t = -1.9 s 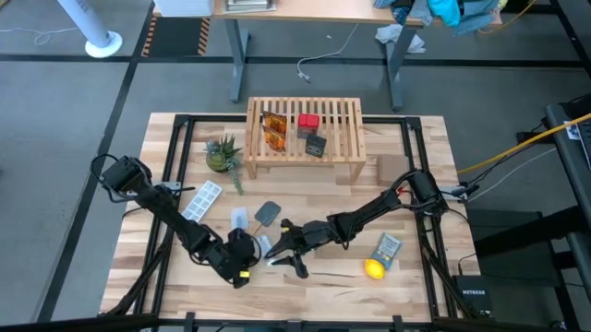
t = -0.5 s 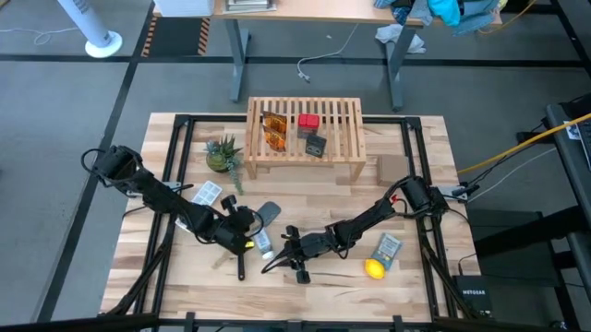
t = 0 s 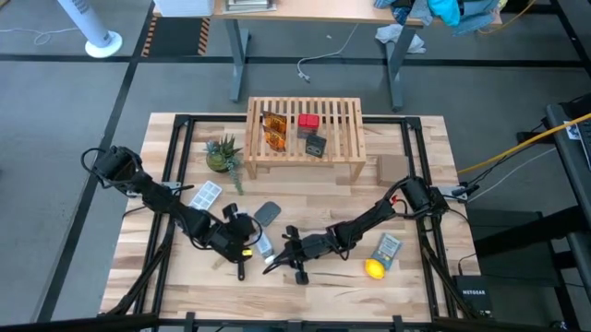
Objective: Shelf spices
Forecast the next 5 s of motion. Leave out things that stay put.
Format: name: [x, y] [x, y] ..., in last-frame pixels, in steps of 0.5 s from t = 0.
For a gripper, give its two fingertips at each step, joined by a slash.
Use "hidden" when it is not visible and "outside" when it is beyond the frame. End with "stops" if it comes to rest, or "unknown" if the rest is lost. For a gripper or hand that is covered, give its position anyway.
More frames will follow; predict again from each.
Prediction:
spice bottle with white cap: [265, 247] [264, 252] [264, 254] [268, 260] [277, 278] [282, 288] [282, 288] [282, 288] [282, 288] [274, 280] [272, 279]
robot's left gripper: [256, 231]/[256, 231] [257, 237]/[257, 237] [257, 240]/[257, 240] [256, 241]/[256, 241] [258, 247]/[258, 247] [254, 249]/[254, 249] [258, 251]/[258, 251] [266, 254]/[266, 254] [270, 263]/[270, 263] stops
robot's right gripper: [273, 261]/[273, 258] [267, 262]/[267, 262] [267, 262]/[267, 262] [263, 258]/[263, 258] [260, 246]/[260, 245] [284, 274]/[284, 274] [298, 292]/[297, 291] [299, 299]/[299, 299] [298, 304]/[297, 304] [289, 293]/[289, 293] [281, 286]/[281, 286]

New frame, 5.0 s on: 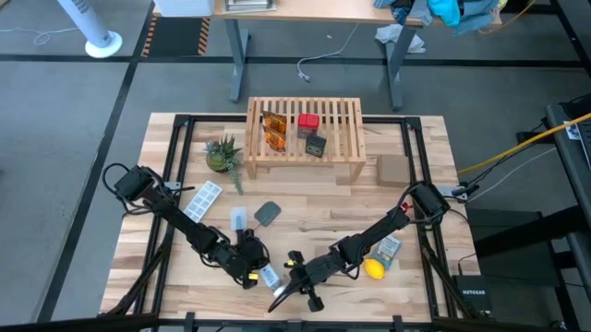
spice bottle with white cap: [272, 279] [269, 278] [285, 284] [291, 285] [291, 281] [292, 278] [293, 274] [290, 263] [287, 252] [284, 242] [276, 240]
robot's left gripper: [269, 264]/[269, 264] [269, 264]/[269, 264] [269, 266]/[269, 266] [268, 268]/[268, 268] [272, 273]/[272, 273] [283, 280]/[283, 280] [287, 273]/[287, 273] [288, 259]/[288, 259] [285, 245]/[285, 245] [282, 238]/[282, 238] [276, 232]/[276, 232]
robot's right gripper: [281, 286]/[281, 286] [273, 280]/[273, 280] [269, 260]/[269, 260] [276, 266]/[276, 266] [297, 278]/[297, 278] [302, 277]/[302, 277] [292, 266]/[292, 265] [288, 253]/[288, 253] [285, 244]/[285, 244] [283, 237]/[283, 237] [281, 236]/[282, 235]

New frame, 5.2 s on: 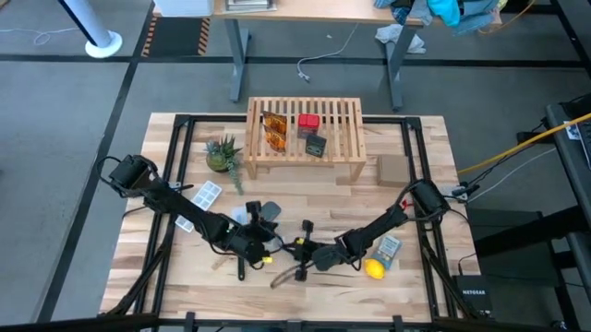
robot's left gripper: [277, 225]/[277, 225] [269, 221]/[269, 221] [251, 216]/[251, 216] [254, 221]/[254, 221] [255, 223]/[255, 223] [261, 229]/[261, 229] [260, 229]/[260, 229] [263, 231]/[263, 231] [263, 233]/[263, 233] [264, 237]/[264, 237] [264, 241]/[264, 241]
robot's right gripper: [279, 245]/[280, 245] [280, 243]/[280, 242] [282, 252]/[282, 252] [281, 255]/[281, 255] [281, 257]/[281, 257] [279, 258]/[279, 258] [282, 260]/[282, 260] [280, 258]/[280, 258] [276, 257]/[276, 256] [273, 255]/[273, 255] [271, 248]/[271, 248]

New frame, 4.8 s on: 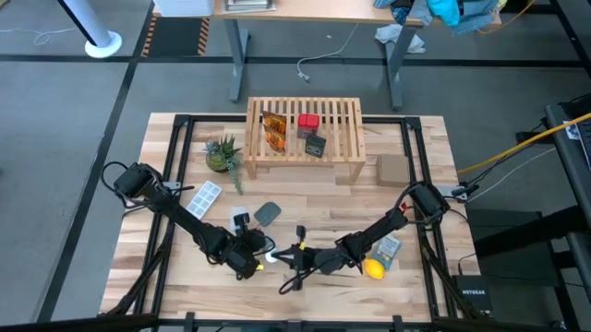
spice bottle with white cap: [270, 250] [269, 249] [268, 248] [267, 247] [267, 247] [267, 248] [268, 248] [267, 249] [265, 252] [258, 264] [252, 273]
robot's left gripper: [264, 240]/[264, 240] [263, 240]/[263, 240] [263, 239]/[263, 239] [260, 235]/[260, 235] [263, 241]/[263, 241] [264, 245]/[264, 245] [260, 245]/[260, 245] [256, 239]/[256, 239] [256, 239]/[256, 239] [257, 244]/[257, 244] [251, 236]/[251, 236]
robot's right gripper: [271, 251]/[271, 251] [270, 248]/[270, 247] [269, 245]/[269, 245] [269, 245]/[269, 245] [267, 242]/[267, 242] [267, 242]/[267, 242] [267, 242]/[267, 242] [267, 242]/[267, 242] [267, 243]/[267, 242] [279, 257]/[279, 257] [281, 275]/[281, 274]

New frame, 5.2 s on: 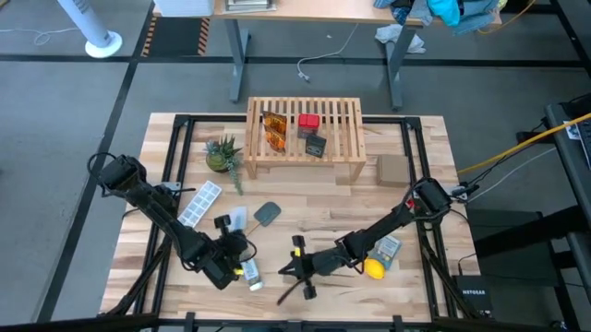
spice bottle with white cap: [251, 273] [251, 273] [258, 284] [257, 284] [261, 280] [272, 263] [285, 240] [292, 229] stops
robot's left gripper: [247, 239]/[247, 239] [242, 254]/[242, 254] [241, 271]/[241, 271] [240, 292]/[240, 292] [254, 289]/[254, 289] [271, 267]/[271, 267] [286, 242]/[286, 242] [297, 239]/[297, 239] [296, 228]/[296, 228] [277, 211]/[277, 211] [278, 216]/[278, 216]
robot's right gripper: [279, 272]/[279, 272] [273, 281]/[273, 280] [273, 278]/[273, 278] [273, 276]/[273, 275] [273, 275]/[273, 275] [277, 258]/[277, 258] [292, 231]/[292, 231] [304, 216]/[304, 216] [311, 228]/[311, 228] [310, 234]/[310, 234] [311, 236]/[311, 235]

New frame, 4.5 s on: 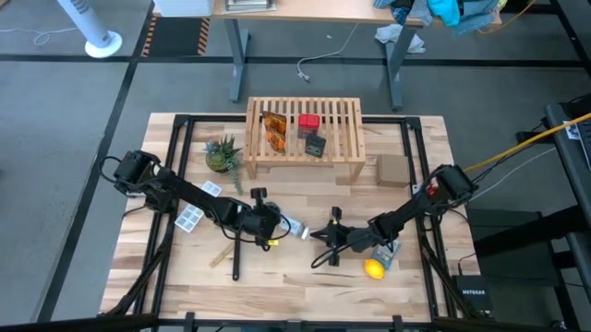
robot's left gripper: [277, 211]/[277, 211] [278, 216]/[278, 216] [283, 221]/[283, 221] [282, 228]/[282, 228] [288, 229]/[288, 229] [285, 234]/[285, 234] [282, 232]/[282, 232] [284, 233]/[284, 233] [279, 234]/[279, 234] [268, 229]/[268, 229] [267, 265]/[267, 270]
robot's right gripper: [310, 234]/[310, 234] [311, 236]/[311, 235] [309, 234]/[309, 234] [301, 227]/[301, 227] [298, 227]/[298, 227] [298, 223]/[298, 223] [296, 224]/[296, 224] [293, 224]/[293, 224] [294, 223]/[294, 223] [326, 224]/[326, 224] [344, 234]/[344, 234]

